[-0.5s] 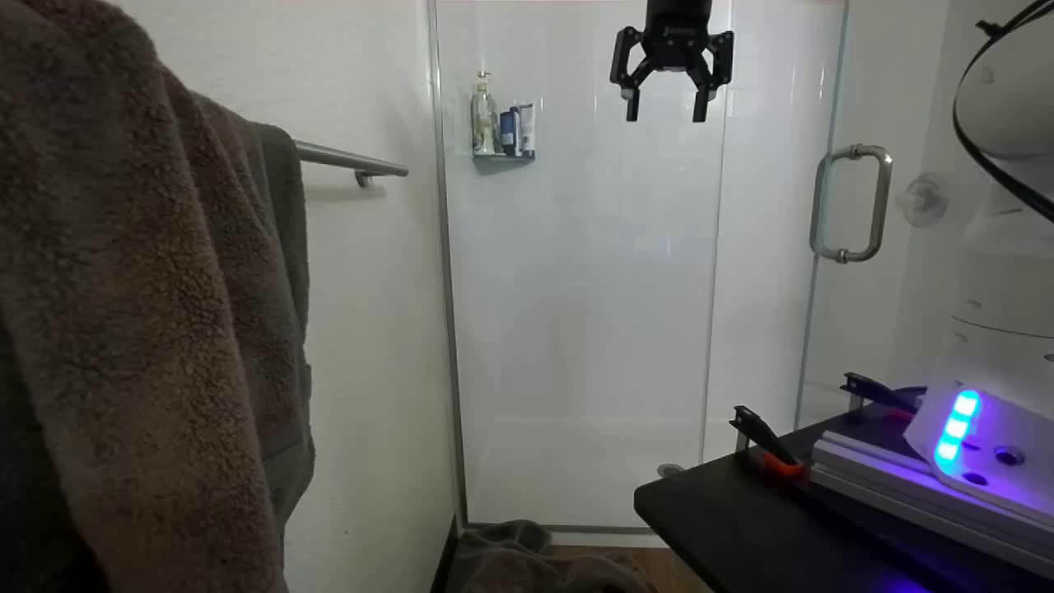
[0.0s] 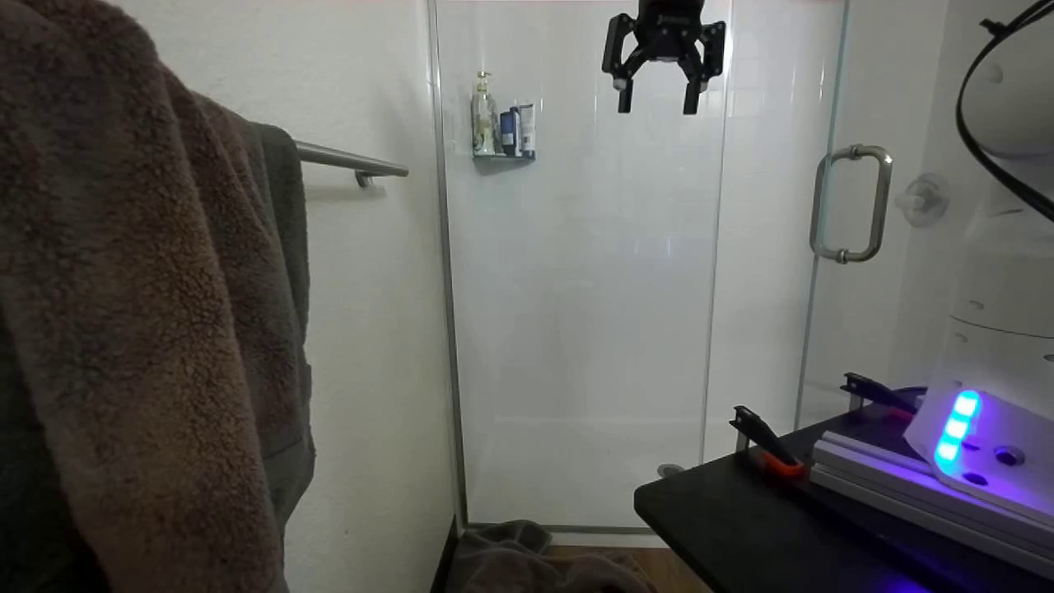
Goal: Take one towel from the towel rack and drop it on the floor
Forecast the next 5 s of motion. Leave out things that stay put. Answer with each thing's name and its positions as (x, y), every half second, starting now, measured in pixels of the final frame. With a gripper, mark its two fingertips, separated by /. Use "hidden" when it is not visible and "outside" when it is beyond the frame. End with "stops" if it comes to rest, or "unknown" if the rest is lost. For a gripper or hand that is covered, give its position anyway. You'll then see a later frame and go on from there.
brown hand towel: (138, 296) (138, 296) (138, 296) (138, 296) (138, 296) (138, 296) (138, 296) (138, 296) (138, 296) (143, 299) (187, 254)
gripper: (687, 114)/(627, 112) (669, 118)/(613, 116) (582, 99)/(527, 96) (555, 82)/(508, 81) (429, 54)/(375, 39) (369, 29)/outside (295, 38)/outside (218, 51)/outside (180, 80)/outside (155, 88)/(68, 37) (130, 76)/(114, 67)

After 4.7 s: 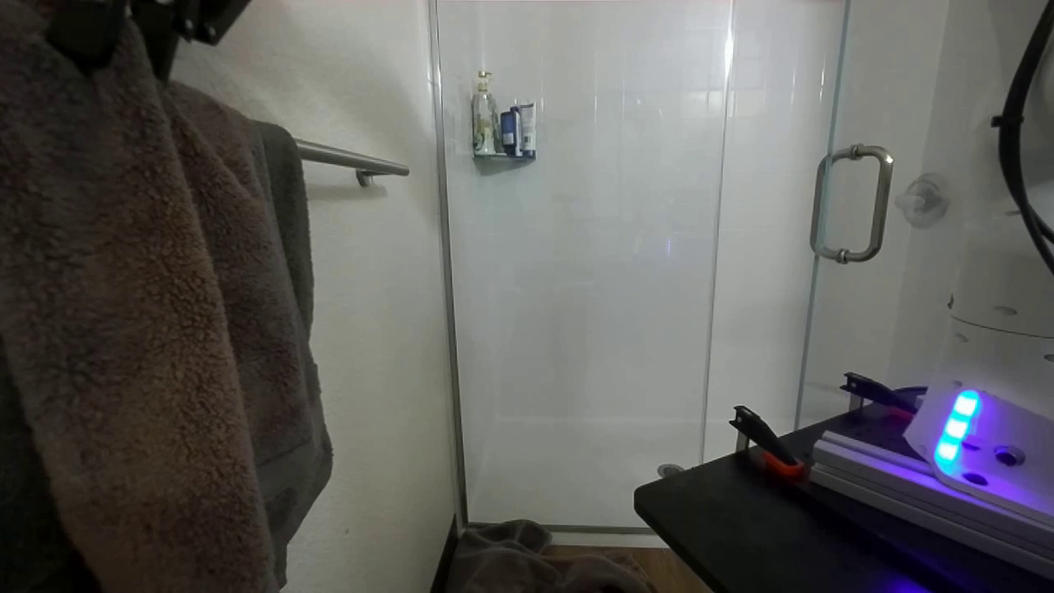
brown hand towel: (145, 300) (225, 214) (304, 129) (400, 45) (809, 42) (911, 38) (808, 42) (666, 55) (619, 110) (572, 199) (601, 267)
gripper: (141, 86)/(89, 57) (139, 49)/(127, 42) outside outside outside outside outside outside outside (577, 45)/(572, 40) (602, 133)/(597, 130)

